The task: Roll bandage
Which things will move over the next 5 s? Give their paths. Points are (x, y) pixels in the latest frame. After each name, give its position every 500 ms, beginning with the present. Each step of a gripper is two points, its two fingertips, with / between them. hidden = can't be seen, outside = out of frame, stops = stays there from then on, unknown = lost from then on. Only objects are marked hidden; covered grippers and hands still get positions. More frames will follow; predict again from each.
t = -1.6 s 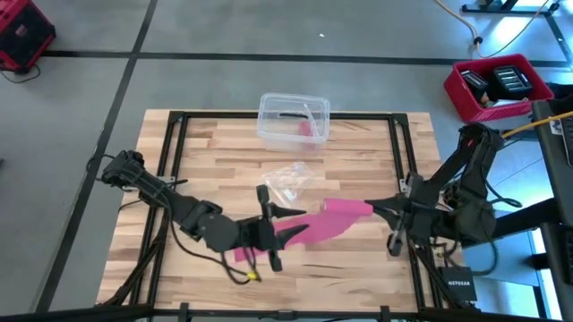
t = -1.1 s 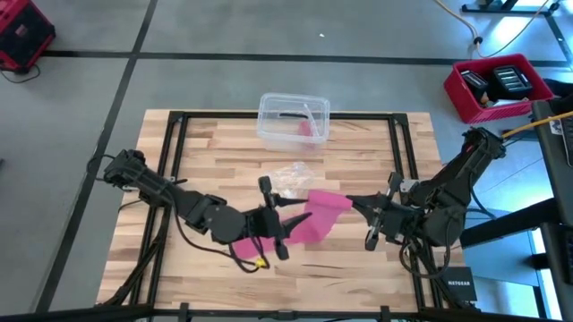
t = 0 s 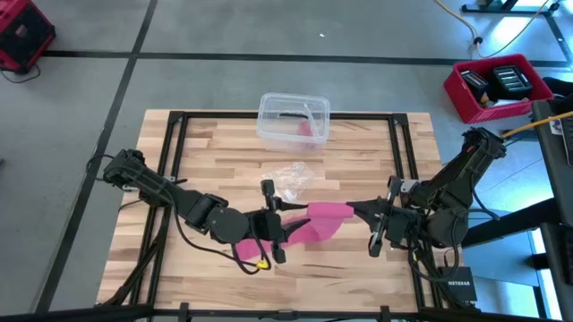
pink bandage: (301, 228) (300, 228) (298, 229) (297, 230) (294, 234) (291, 239) (290, 239) (290, 240) (290, 230) (289, 226) (287, 226)
robot's left gripper: (309, 208)/(310, 219) (308, 207)/(310, 218) (311, 207)/(312, 214) (312, 219)/(312, 219) (314, 248)/(314, 248) (312, 244)/(311, 245) (315, 241)/(315, 241) (318, 234)/(316, 238) (303, 191)/(303, 197) (315, 198)/(316, 204) (317, 191)/(318, 196)
robot's right gripper: (345, 203)/(345, 202) (344, 204)/(345, 203) (337, 210)/(338, 206) (358, 224)/(362, 209) (352, 242)/(353, 231) (334, 247)/(335, 243) (324, 260)/(323, 260) (322, 256)/(322, 255) (320, 217)/(322, 212) (313, 193)/(315, 187) (308, 193)/(309, 186)

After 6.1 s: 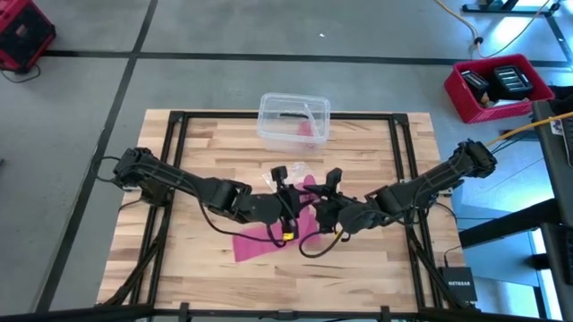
pink bandage: (283, 227) (282, 229) (282, 230) (283, 230) (285, 230) (290, 230) (295, 228) (292, 209) (281, 175) (304, 224) (297, 234)
robot's left gripper: (311, 192)/(312, 197) (308, 191)/(309, 196) (308, 189)/(309, 194) (311, 191)/(312, 196) (312, 196)/(312, 197) (318, 210)/(318, 210) (318, 214)/(318, 214) (281, 177)/(282, 177) (259, 167)/(259, 167) (296, 229)/(296, 229) (294, 245)/(294, 245)
robot's right gripper: (303, 195)/(304, 188) (305, 198)/(305, 190) (307, 200)/(307, 192) (307, 202)/(307, 195) (307, 205)/(307, 197) (322, 212)/(322, 203) (335, 218)/(334, 196) (371, 190)/(372, 166) (375, 178)/(377, 155) (347, 222)/(349, 203) (329, 253)/(327, 235)

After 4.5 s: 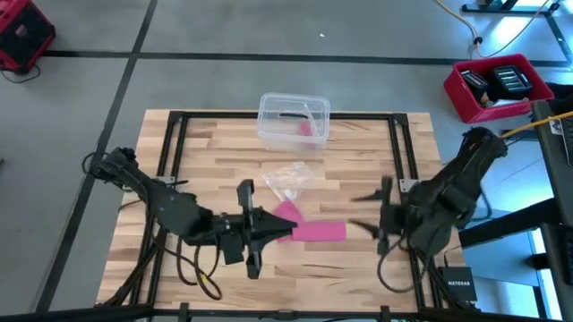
pink bandage: (304, 224) (297, 234) (296, 233) (296, 233) (296, 234) (297, 236) (302, 242) (308, 239) (312, 227) (310, 226) (308, 230)
robot's left gripper: (296, 229)/(296, 229) (294, 245)/(294, 245) (294, 240)/(294, 240) (294, 240)/(294, 240) (294, 240)/(294, 240) (295, 240)/(295, 240) (292, 259)/(292, 259) (298, 275)/(298, 275) (302, 254)/(302, 254) (302, 250)/(302, 250) (303, 256)/(303, 256)
robot's right gripper: (347, 222)/(349, 203) (329, 253)/(327, 235) (315, 253)/(313, 234) (313, 256)/(309, 238) (313, 255)/(309, 237) (310, 255)/(307, 244) (310, 220)/(311, 220) (322, 207)/(322, 206) (332, 196)/(332, 196) (336, 197)/(336, 196) (329, 224)/(329, 211)

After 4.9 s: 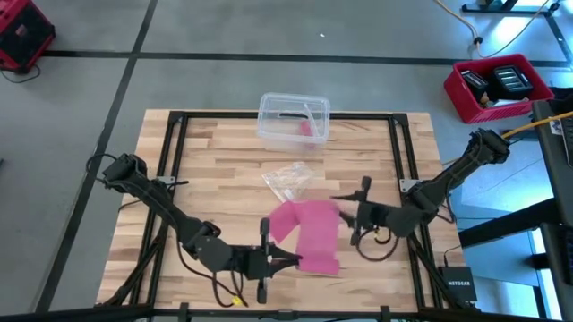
pink bandage: (310, 232) (299, 224) (297, 224) (297, 222) (297, 222) (296, 222) (297, 222) (297, 223) (298, 223) (298, 226) (292, 226)
robot's left gripper: (302, 259)/(302, 259) (300, 230)/(300, 230) (298, 235)/(298, 235) (297, 227)/(297, 227) (297, 227)/(297, 227) (295, 224)/(295, 224) (300, 223)/(300, 223) (300, 223)/(300, 225) (281, 225)/(284, 233) (277, 219)/(279, 224) (265, 219)/(266, 224)
robot's right gripper: (328, 211)/(330, 200) (344, 240)/(341, 226) (338, 232)/(336, 217) (332, 240)/(331, 225) (329, 240)/(327, 224) (328, 231)/(327, 217) (326, 235)/(324, 220) (326, 233)/(326, 232) (327, 240)/(327, 238) (322, 245)/(322, 244) (323, 245)/(323, 244)

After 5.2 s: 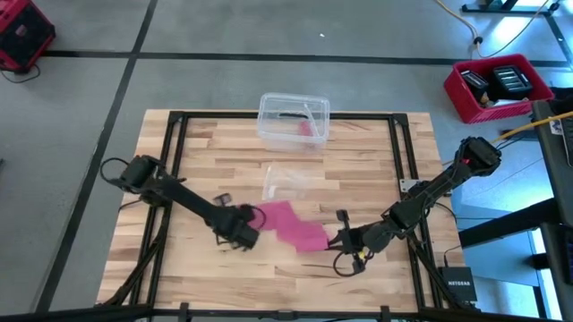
pink bandage: (289, 225) (284, 225) (278, 227) (272, 229) (269, 231) (269, 232) (275, 235) (285, 240) (292, 244) stops
robot's left gripper: (232, 215)/(233, 219) (249, 222)/(251, 227) (258, 217)/(259, 222) (213, 211)/(215, 215) (206, 216)/(208, 220) (227, 226)/(228, 231) (257, 228)/(258, 234) (276, 223)/(276, 229) (296, 220)/(296, 226) (289, 228)/(288, 233) (265, 224)/(264, 229)
robot's right gripper: (325, 249)/(324, 248) (327, 251)/(326, 250) (327, 252)/(326, 251) (350, 255)/(350, 254) (360, 256)/(360, 255) (358, 262)/(358, 261) (357, 267)/(356, 266) (371, 272)/(369, 268) (391, 279)/(389, 271) (378, 262)/(378, 254) (380, 272)/(379, 264)

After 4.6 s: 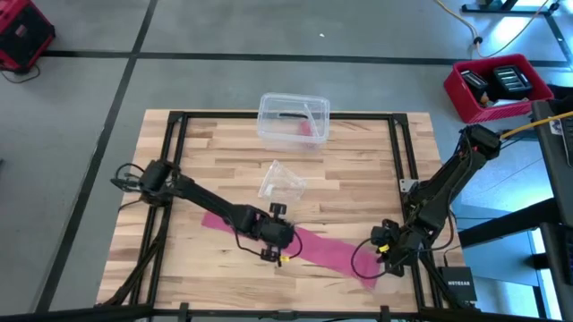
pink bandage: (291, 244) (290, 243) (273, 237) (269, 235) (270, 236) (269, 236) (267, 235) (268, 236) (276, 238) (272, 237) (267, 235)
robot's left gripper: (286, 230)/(285, 235) (257, 222)/(257, 227) (245, 221)/(245, 226) stops
robot's right gripper: (378, 262)/(377, 254) (380, 275)/(379, 267) (345, 262)/(345, 252) (315, 245)/(316, 235) (311, 249)/(311, 240) (349, 259)/(349, 250) (344, 261)/(343, 251) (309, 246)/(309, 237) (340, 257)/(339, 248) (346, 258)/(345, 249) (328, 257)/(327, 246)

